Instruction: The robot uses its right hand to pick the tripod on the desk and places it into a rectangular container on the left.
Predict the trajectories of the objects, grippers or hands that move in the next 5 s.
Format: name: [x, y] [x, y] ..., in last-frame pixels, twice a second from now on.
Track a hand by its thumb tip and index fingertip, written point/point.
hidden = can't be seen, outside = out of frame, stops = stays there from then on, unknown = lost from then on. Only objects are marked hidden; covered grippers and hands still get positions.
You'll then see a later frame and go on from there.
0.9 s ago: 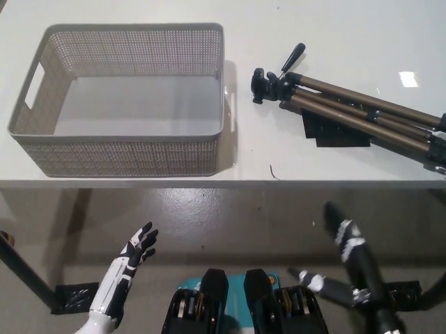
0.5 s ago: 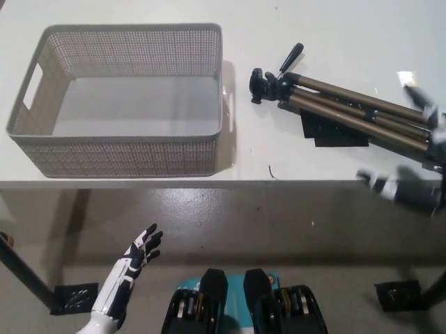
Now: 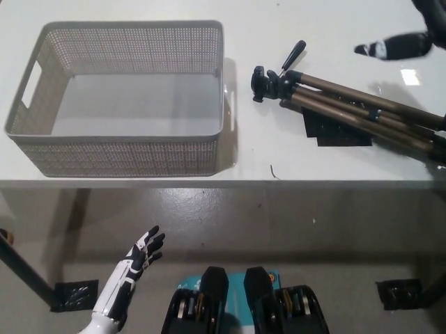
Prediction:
folded bronze and black tripod: [362, 115] [362, 115] [362, 115] [362, 115] [363, 115] [359, 113] [357, 105] [357, 97] [364, 88] [366, 81] [357, 36]
left robot hand: [162, 243]/[157, 227] [162, 244]/[157, 228] [160, 248]/[156, 231] [158, 253]/[154, 237] [158, 260]/[154, 244] [160, 260]/[156, 243] [162, 256]/[158, 239] [162, 255]/[159, 238] [162, 255]/[160, 239] [162, 258]/[159, 241] [162, 263]/[158, 246]
right robot hand: [355, 49]/[390, 0] [328, 56]/[335, 0] [314, 72]/[310, 12] [329, 116]/[323, 62] [357, 134]/[350, 84] [343, 133]/[347, 86] [323, 121]/[341, 75] [326, 106]/[346, 68] [344, 96]/[362, 65] [358, 68]/[371, 58] [347, 17]/[361, 7]

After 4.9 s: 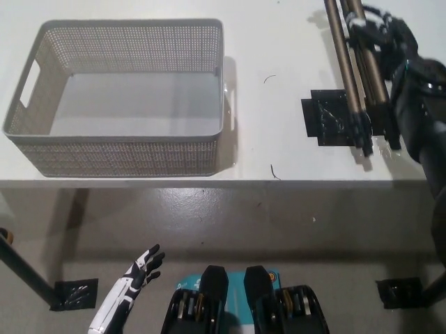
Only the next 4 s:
folded bronze and black tripod: [359, 43] [351, 6] [247, 24] [167, 59] [157, 110] stops
left robot hand: [162, 262]/[158, 245] [162, 268]/[158, 251] [166, 269]/[162, 252] [170, 270]/[167, 254] [178, 264]/[176, 247] [180, 266]/[178, 249] [179, 273]/[176, 256] [177, 273]/[174, 256] [173, 262]/[169, 245]
right robot hand: [347, 17]/[361, 7] outside outside [141, 68]/[143, 26] [144, 83]/[130, 3] outside [374, 21]/[425, 0] [373, 203]/[426, 128] [320, 307]/[355, 229]

